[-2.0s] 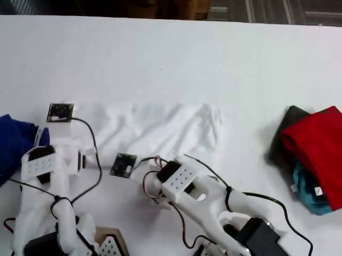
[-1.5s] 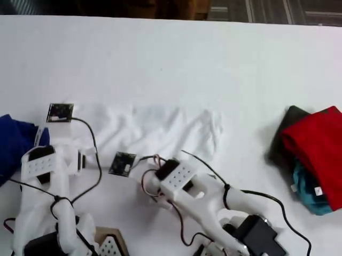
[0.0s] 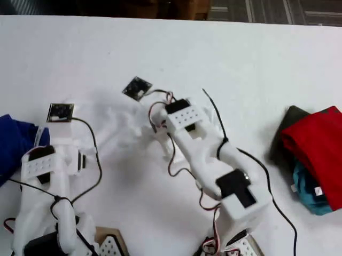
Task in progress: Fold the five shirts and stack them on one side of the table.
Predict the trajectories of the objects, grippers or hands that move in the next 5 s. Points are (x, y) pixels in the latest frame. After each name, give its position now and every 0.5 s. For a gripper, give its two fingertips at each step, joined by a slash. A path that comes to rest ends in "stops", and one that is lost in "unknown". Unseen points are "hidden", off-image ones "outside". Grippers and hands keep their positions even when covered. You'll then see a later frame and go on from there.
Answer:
right gripper: (158, 129)/(162, 126) (157, 129)/(161, 125) (168, 122)/(174, 118) (171, 126)/(176, 123) (173, 145)/(178, 142) (181, 124)/(187, 121) (177, 135)/(182, 132) (167, 159)/(172, 156) (174, 147)/(180, 144) (180, 130)/(185, 127) (174, 147)/(180, 144)

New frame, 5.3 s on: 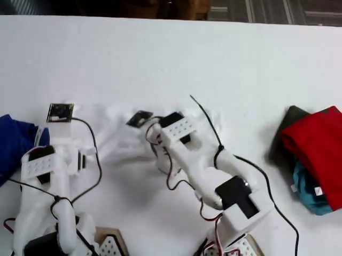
white shirt: (139, 133) (139, 132) (139, 132) (139, 132) (139, 132) (139, 132) (139, 132) (141, 131) (149, 130) (166, 127) (178, 129)
left gripper: (80, 157)/(73, 158) (80, 157)/(73, 158) (80, 157)/(73, 158) (80, 157)/(73, 158) (75, 151)/(54, 154) (71, 146)/(43, 151) (76, 142)/(48, 149) (77, 141)/(60, 144) (96, 124)/(88, 124) (151, 107)/(146, 105) (190, 118)/(185, 115)
right gripper: (169, 165)/(174, 162) (179, 140)/(184, 137) (173, 121)/(178, 118) (172, 107)/(177, 103) (171, 107)/(176, 104) (173, 107)/(178, 104) (173, 107)/(178, 104) (173, 107)/(178, 104) (191, 104)/(196, 101) (232, 100)/(238, 99) (268, 107)/(273, 107)

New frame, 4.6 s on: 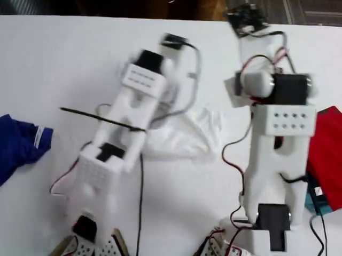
white shirt: (170, 127) (180, 130) stops
left gripper: (166, 105)/(160, 102) (196, 122)/(191, 118) (220, 130)/(193, 113) (164, 127)/(136, 119) (108, 124)/(78, 125) (97, 124)/(66, 126) stops
right gripper: (242, 100)/(247, 99) (274, 109)/(279, 109) (274, 109)/(279, 109) (220, 117)/(225, 115) (165, 124)/(171, 121) (150, 140)/(155, 137) (152, 148)/(158, 144) (162, 133)/(168, 130) (192, 114)/(198, 112) (222, 94)/(228, 93) (197, 102)/(203, 99)

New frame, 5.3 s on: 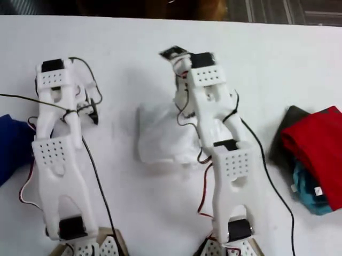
white shirt: (180, 131) (182, 132) (186, 132) stops
right gripper: (190, 117)/(197, 114) (208, 130)/(215, 127) (223, 116)/(230, 115) (225, 115)/(232, 114) (228, 114)/(235, 113) (224, 121)/(231, 119) (213, 138)/(220, 136) (212, 151)/(220, 148) (212, 141)/(220, 139) (209, 154)/(219, 151) (211, 159)/(223, 155)

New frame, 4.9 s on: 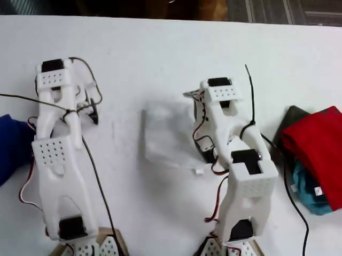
white shirt: (186, 134) (186, 134) (186, 134) (186, 134) (186, 135) (186, 135) (186, 135) (185, 135) (182, 135) (179, 134) (196, 128)
right gripper: (211, 162)/(222, 158) (213, 146)/(225, 142) (218, 131)/(232, 128) (223, 117)/(239, 114) (222, 117)/(240, 114) (217, 127)/(236, 122) (212, 137)/(233, 130) (206, 144)/(228, 136) (204, 148)/(220, 141) (201, 144)/(212, 140) (219, 135)/(227, 133)

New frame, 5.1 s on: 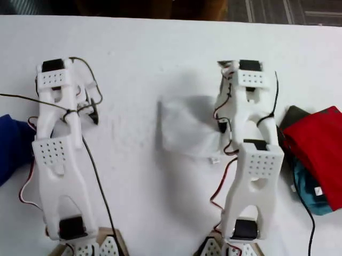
white shirt: (200, 126) (241, 121) (276, 118) (287, 121) (298, 125) (303, 127) (299, 125) (296, 124) stops
left gripper: (97, 124)/(66, 126) (97, 124)/(66, 126) (97, 124)/(66, 126) (97, 124)/(66, 126) (97, 124)/(66, 126) (97, 124)/(66, 126) (97, 124)/(66, 126) (97, 124)/(66, 126) (70, 124)/(42, 130) (25, 124)/(1, 136) outside
right gripper: (223, 132)/(231, 131) (263, 126)/(271, 127) (298, 123)/(304, 124) (309, 128)/(315, 130) (320, 134)/(327, 136) (323, 133)/(331, 135) (314, 122)/(324, 123) (305, 110)/(317, 111) (270, 112)/(282, 112) (246, 121)/(258, 118) (245, 119)/(256, 117)

